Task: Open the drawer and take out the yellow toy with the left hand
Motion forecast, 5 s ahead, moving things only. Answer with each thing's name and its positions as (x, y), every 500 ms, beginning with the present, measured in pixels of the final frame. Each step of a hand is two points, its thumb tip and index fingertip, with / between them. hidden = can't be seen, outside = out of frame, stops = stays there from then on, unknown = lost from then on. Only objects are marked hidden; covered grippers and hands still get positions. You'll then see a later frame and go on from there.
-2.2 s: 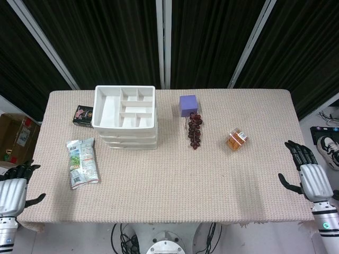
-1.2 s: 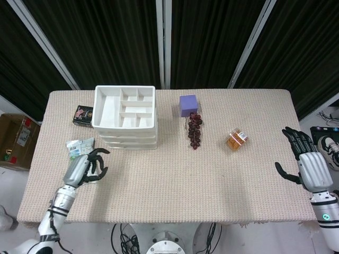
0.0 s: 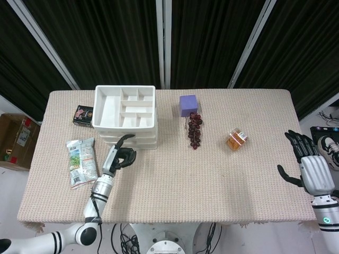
clear plastic drawer: (126, 119) (127, 117) (126, 119) (126, 120) (126, 120) (126, 120) (127, 121) (126, 123) (126, 128) (125, 133) (125, 133)
left robot hand: (135, 152)/(135, 135) (135, 148)/(136, 134) (131, 153)/(132, 145) (122, 153)/(124, 145) (120, 148)/(122, 135) (123, 146)/(126, 132) (124, 146)/(127, 134) (124, 149)/(127, 139) (123, 155)/(125, 147) (122, 162)/(125, 151) (120, 162)/(124, 147)
right robot hand: (279, 166)/(286, 133) (280, 166)/(287, 134) (277, 167)/(284, 135) (278, 168)/(284, 135) (281, 168)/(288, 136) (283, 169)/(290, 137) (284, 169)/(291, 137) (284, 169)/(292, 137) (283, 169)/(291, 137) (284, 169)/(292, 137) (285, 170)/(294, 138)

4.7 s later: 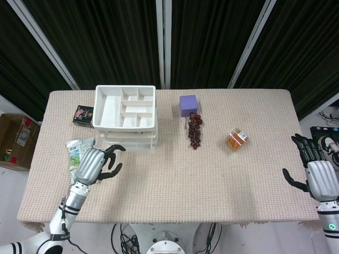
clear plastic drawer: (125, 133) (125, 133) (124, 141) (124, 145) (124, 146) (124, 146) (124, 146) (124, 146) (124, 146) (124, 147) (124, 149)
small yellow toy: hidden hidden hidden (118, 134) (124, 153) (131, 157) (134, 156) (134, 157) (135, 157) (135, 160) (133, 162)
left robot hand: (121, 164)/(125, 150) (119, 160)/(123, 145) (119, 167)/(122, 155) (117, 172)/(121, 155) (108, 166)/(110, 148) (114, 155)/(117, 143) (125, 151)/(133, 141) (129, 151)/(133, 142) (131, 153)/(135, 143) (132, 156)/(137, 146) (130, 159)/(137, 149)
right robot hand: (284, 169)/(292, 137) (286, 170)/(295, 138) (284, 170)/(293, 138) (284, 170)/(293, 138) (285, 170)/(294, 138) (287, 171)/(295, 139) (289, 172)/(298, 140) (291, 174)/(300, 141) (292, 175)/(302, 142) (292, 175)/(303, 142) (293, 175)/(305, 142)

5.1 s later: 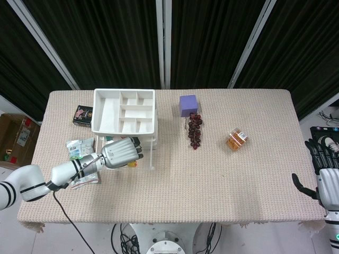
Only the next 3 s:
small yellow toy: (132, 163) (135, 156) (142, 158) hidden hidden (181, 171) (181, 172)
left robot hand: (130, 160)/(137, 149) (130, 157)/(138, 147) (144, 161)/(146, 148) (166, 175)/(168, 167) (173, 177)/(172, 169) (129, 134)/(150, 137) (59, 150)/(58, 122)

